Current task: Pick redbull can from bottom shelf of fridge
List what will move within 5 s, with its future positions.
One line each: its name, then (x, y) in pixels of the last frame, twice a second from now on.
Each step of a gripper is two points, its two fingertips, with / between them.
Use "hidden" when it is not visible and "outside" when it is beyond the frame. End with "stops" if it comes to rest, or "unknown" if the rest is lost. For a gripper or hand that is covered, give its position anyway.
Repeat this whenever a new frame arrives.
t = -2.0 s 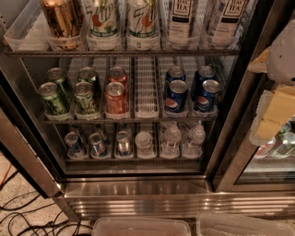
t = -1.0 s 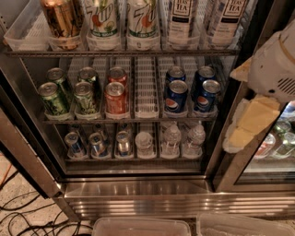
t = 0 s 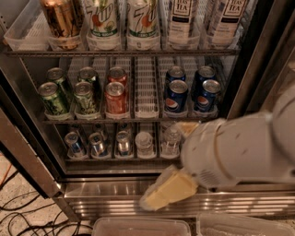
robot gripper: (144, 206)/(176, 125) (139, 209)/(172, 130) (136, 212)/(171, 137) (133, 224)/(176, 158) (130, 224)/(178, 173) (128, 221)/(176, 173) (125, 218)/(175, 172) (126, 203)/(179, 161) (113, 198)/(167, 150) (112, 197)/(166, 152) (98, 205)/(149, 159)

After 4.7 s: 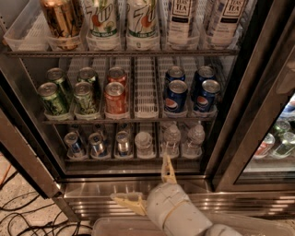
robot gripper: (112, 197)/(165, 153) (92, 209)/(141, 163) (83, 210)/(130, 165) (84, 204)/(131, 164) (86, 199)/(132, 163) (89, 195)/(133, 161) (96, 189)/(136, 157) (101, 185)/(139, 153) (105, 178)/(135, 153) (109, 170)/(128, 155) (110, 168)/(126, 156)

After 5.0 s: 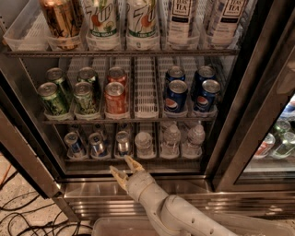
robot gripper: (110, 168)/(126, 156) (108, 170)/(129, 155) (107, 169)/(130, 153) (109, 162)/(133, 146) (110, 156)/(134, 140) (109, 151)/(133, 137) (107, 148)/(131, 136) (112, 144)/(130, 137) (113, 143)/(130, 136) (112, 142)/(130, 134) (112, 140)/(131, 132)

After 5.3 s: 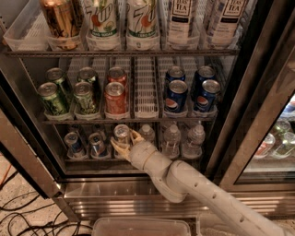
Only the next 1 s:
silver and blue Red Bull can: (123, 137) (123, 145) (123, 157)
robot gripper: (111, 139)/(131, 130) (112, 150)/(130, 137) (113, 165)/(130, 149)

